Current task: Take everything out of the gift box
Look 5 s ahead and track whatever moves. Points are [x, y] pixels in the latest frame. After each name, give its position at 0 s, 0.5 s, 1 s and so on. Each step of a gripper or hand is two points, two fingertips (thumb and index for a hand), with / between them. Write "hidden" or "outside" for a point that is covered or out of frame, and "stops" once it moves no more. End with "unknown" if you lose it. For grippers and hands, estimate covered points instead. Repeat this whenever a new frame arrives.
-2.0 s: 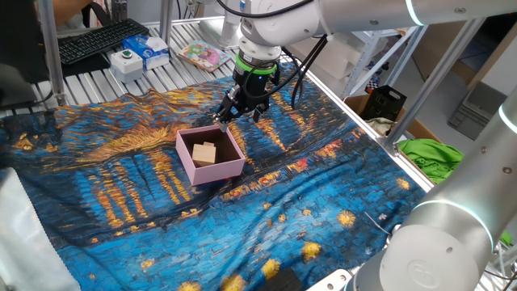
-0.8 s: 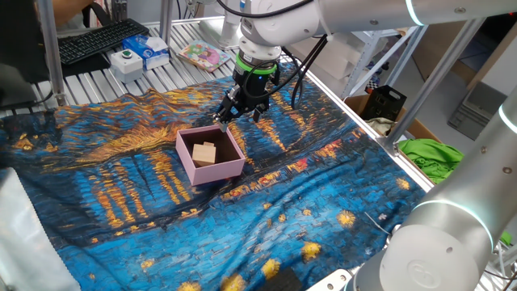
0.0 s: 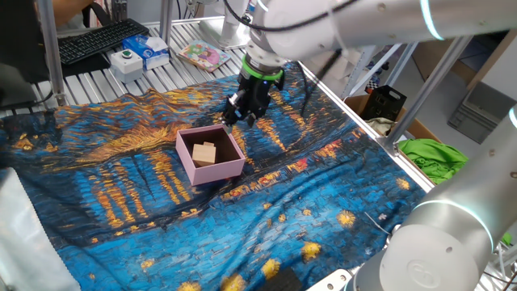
gripper: [225, 131]/[252, 123] [232, 131]/[241, 128] [237, 130]/[237, 130] [235, 131]/[235, 131] [231, 134]/[231, 134] [226, 138]/[226, 138] [219, 139]/[219, 139] [213, 140]/[213, 140] [207, 141]/[207, 141] [203, 141]/[203, 141] [201, 142]/[201, 142]

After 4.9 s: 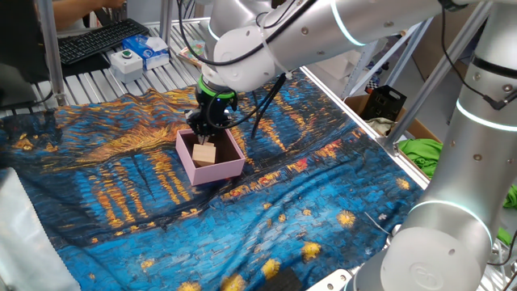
human hand: [119, 2]/[124, 4] [120, 2]/[124, 5] [120, 3]/[124, 6] [120, 3]/[124, 6] [117, 4]/[122, 7] [105, 6]/[109, 9] [92, 8]/[97, 11] [80, 10]/[84, 14] stops
gripper: [201, 142]/[201, 142] [201, 144]/[201, 144] [200, 145]/[203, 145] [198, 145]/[205, 145] [189, 142]/[215, 143] [185, 140]/[220, 141] [185, 140]/[217, 142] [185, 140]/[218, 142] [186, 140]/[218, 141] [186, 140]/[218, 142] [190, 142]/[214, 143]

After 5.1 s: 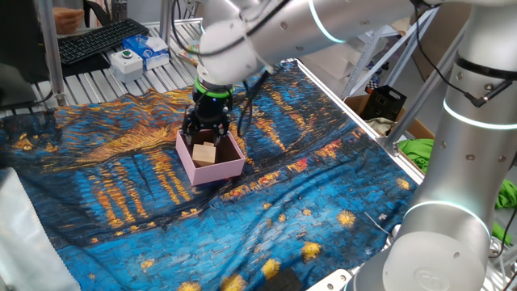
gripper: [190, 142]/[214, 143] [196, 144]/[207, 143] [198, 144]/[210, 143] [197, 143]/[211, 143] [192, 144]/[220, 144] [193, 146]/[221, 147] [194, 148]/[222, 150] [193, 147]/[225, 150] [189, 147]/[224, 151] stops

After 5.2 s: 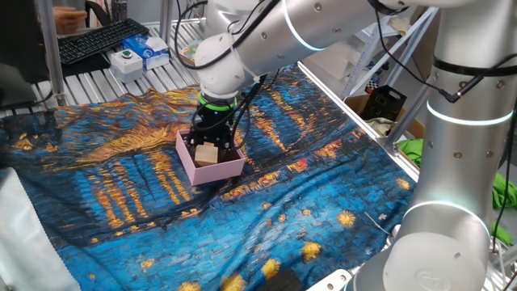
large wooden cube: [206, 157] [209, 157] [211, 155] [212, 150] [216, 141] [222, 130] [230, 122] [240, 115] [245, 110] [249, 107] [250, 108]
gripper: [196, 154]/[219, 156] [198, 155]/[219, 156] [200, 152]/[221, 152] [200, 145]/[221, 144] [205, 134]/[225, 132] [212, 123]/[232, 120] [223, 116]/[242, 111] [231, 109]/[248, 104] [236, 105]/[252, 100] [242, 102]/[256, 96] [244, 104]/[257, 97]

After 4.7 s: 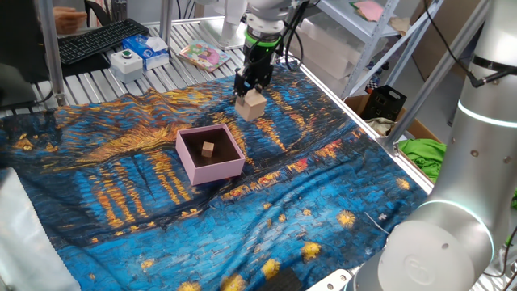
large wooden cube: [250, 106] [249, 109] [248, 112] [246, 115] [243, 118] [241, 121] stops
gripper: [242, 102]/[257, 96] [244, 105]/[257, 98] [241, 108]/[254, 101] [237, 112]/[249, 106] [234, 116]/[246, 110] [233, 116]/[246, 111] [231, 116]/[248, 110] [231, 113]/[251, 107] [228, 112]/[248, 107] [222, 112]/[244, 108] [213, 116]/[237, 113]

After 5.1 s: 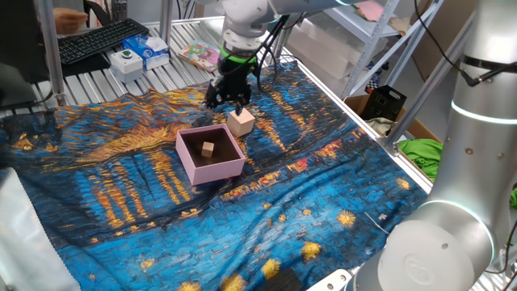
gripper: [211, 117]/[235, 114] [209, 125]/[229, 123] [204, 129]/[229, 124] [197, 132]/[222, 126] [197, 135]/[223, 129] [196, 135]/[222, 130] [196, 133]/[223, 132] [194, 133]/[222, 134] [195, 134]/[222, 136] [195, 137]/[222, 140] [195, 138]/[222, 141]

